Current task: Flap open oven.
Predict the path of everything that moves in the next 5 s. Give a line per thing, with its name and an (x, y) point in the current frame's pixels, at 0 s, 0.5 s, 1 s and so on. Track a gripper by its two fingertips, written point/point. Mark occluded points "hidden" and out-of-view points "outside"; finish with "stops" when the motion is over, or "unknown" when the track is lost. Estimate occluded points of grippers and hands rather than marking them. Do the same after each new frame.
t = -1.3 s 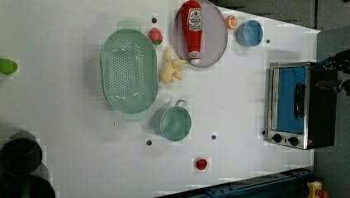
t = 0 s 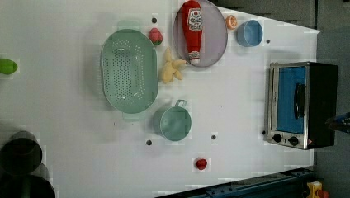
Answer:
blue oven door with black handle: (290, 100) (290, 100) (290, 100) (290, 100) (290, 100) (290, 100) (288, 100) (279, 100) (271, 99) (264, 99) (261, 99)
robot gripper: (326, 121)/(329, 127) (333, 112)/(336, 115) (323, 106)/(323, 108) (311, 105)/(312, 107) (306, 104)/(306, 106) (301, 103)/(301, 105) (291, 102)/(291, 104) (275, 100)/(275, 103) (263, 99)/(263, 102) (254, 99)/(254, 102) (253, 92)/(254, 95)

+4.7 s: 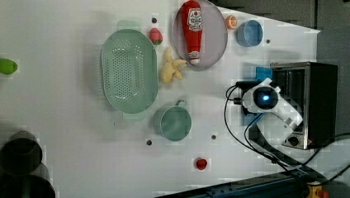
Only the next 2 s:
robot gripper: (250, 99)/(250, 102) (256, 87)/(257, 90) (277, 91)/(279, 94) (308, 102)/(310, 106) (324, 108)/(326, 113)

